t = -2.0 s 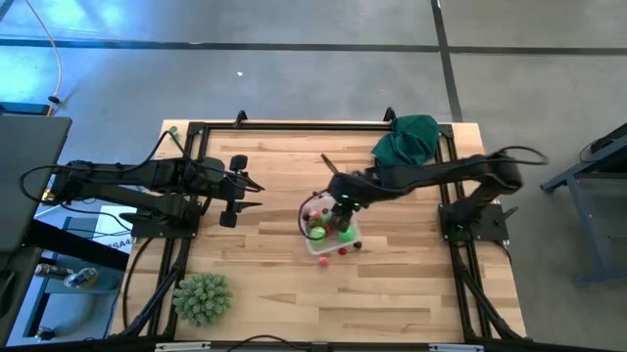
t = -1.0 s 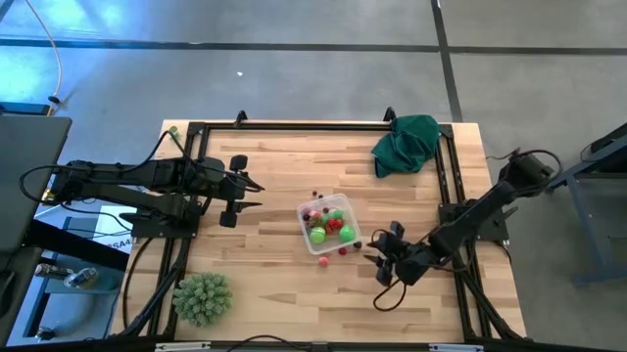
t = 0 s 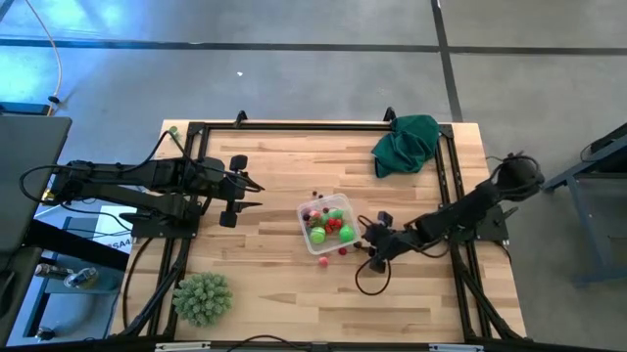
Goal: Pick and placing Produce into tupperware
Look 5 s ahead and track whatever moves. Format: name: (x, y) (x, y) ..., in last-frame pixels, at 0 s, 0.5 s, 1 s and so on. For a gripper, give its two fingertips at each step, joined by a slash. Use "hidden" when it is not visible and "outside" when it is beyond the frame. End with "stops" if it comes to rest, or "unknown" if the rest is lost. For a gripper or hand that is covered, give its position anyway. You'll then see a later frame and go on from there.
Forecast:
dark purple toy berry: (358, 244) (358, 244) (358, 245) (358, 246) (357, 250) (357, 255) (345, 231) hidden hidden hidden (325, 210)
robot's right gripper: (358, 248)/(360, 238) (355, 252)/(356, 243) (355, 251)/(357, 242) (356, 250)/(357, 243) (356, 256)/(357, 250) (355, 258)/(356, 253) (338, 224)/(339, 218) (330, 216)/(332, 211) (329, 219)/(331, 214) (326, 219)/(328, 212) (331, 210)/(333, 202)

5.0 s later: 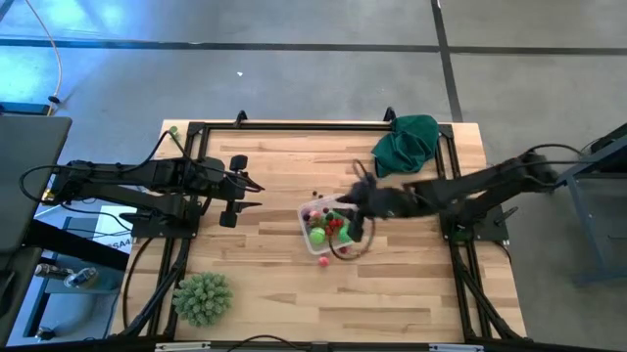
dark red toy berry: (343, 249) (343, 249) (343, 249) (343, 249) (343, 249) hidden hidden hidden hidden hidden (335, 235)
robot's right gripper: (334, 210)/(336, 202) (352, 259)/(356, 251) (344, 262)/(349, 255) (341, 257)/(346, 249) (339, 253)/(344, 246) (335, 252)/(340, 244) (336, 254)/(342, 246) (338, 253)/(342, 247) (338, 252)/(341, 249) (338, 263)/(340, 259) (330, 234)/(332, 229)

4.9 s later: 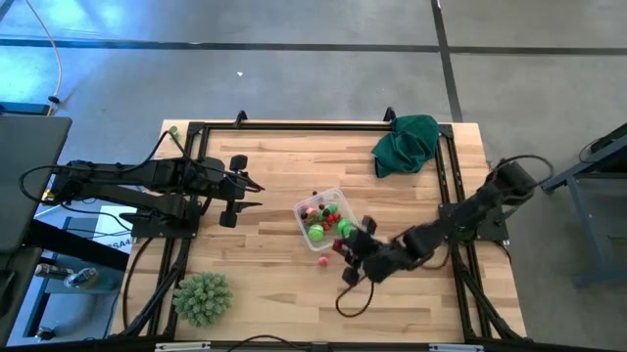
dark red toy berry: (338, 245) (327, 207) hidden hidden hidden hidden hidden hidden (326, 212) stops
robot's right gripper: (333, 247)/(335, 242) (323, 209)/(325, 204) (325, 220)/(328, 216) (325, 222)/(327, 219) (324, 224)/(327, 221) (323, 224)/(326, 219) (321, 224)/(324, 219) (312, 218)/(315, 212) (316, 237)/(317, 228) (322, 281)/(322, 273) (326, 267)/(329, 261)

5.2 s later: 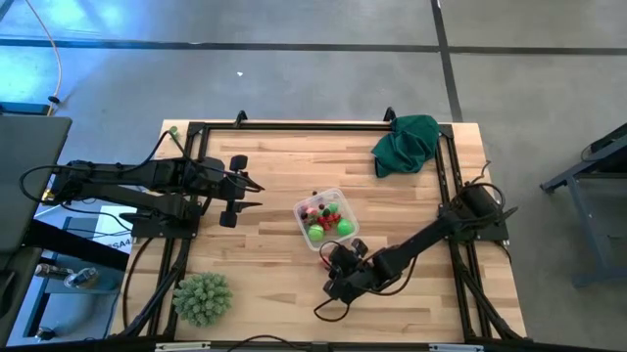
pink toy peach: (323, 261) hidden hidden hidden hidden hidden (327, 222) hidden hidden hidden hidden
robot's right gripper: (325, 267)/(330, 260) (319, 267)/(327, 256) (318, 264)/(325, 253) (319, 264)/(324, 255) (319, 264)/(322, 258) (317, 267)/(320, 259) (326, 210)/(329, 202) (325, 209)/(328, 203) (327, 218)/(330, 212) stops

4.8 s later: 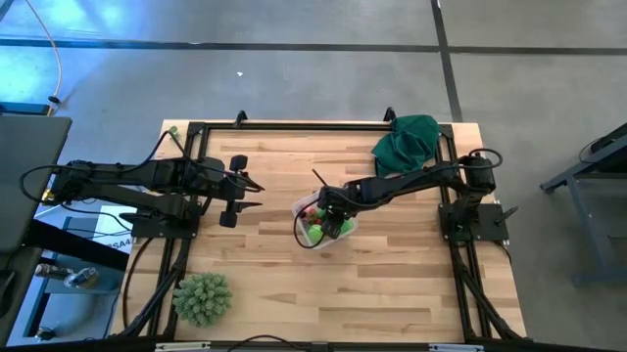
clear plastic tupperware: (324, 218) (324, 218) (324, 218) (325, 221) (328, 232) (330, 238) stops
dark purple toy berry: hidden hidden hidden (319, 204) hidden (328, 223) hidden hidden (328, 223) stops
robot's right gripper: (327, 219)/(330, 213) (325, 220)/(329, 212) (325, 225)/(328, 217) (333, 237)/(337, 228) (336, 254)/(339, 245) (332, 267)/(335, 258) (322, 262)/(323, 252) (317, 203)/(316, 193) (321, 192)/(320, 183) (322, 197)/(322, 190) (319, 201)/(320, 193)

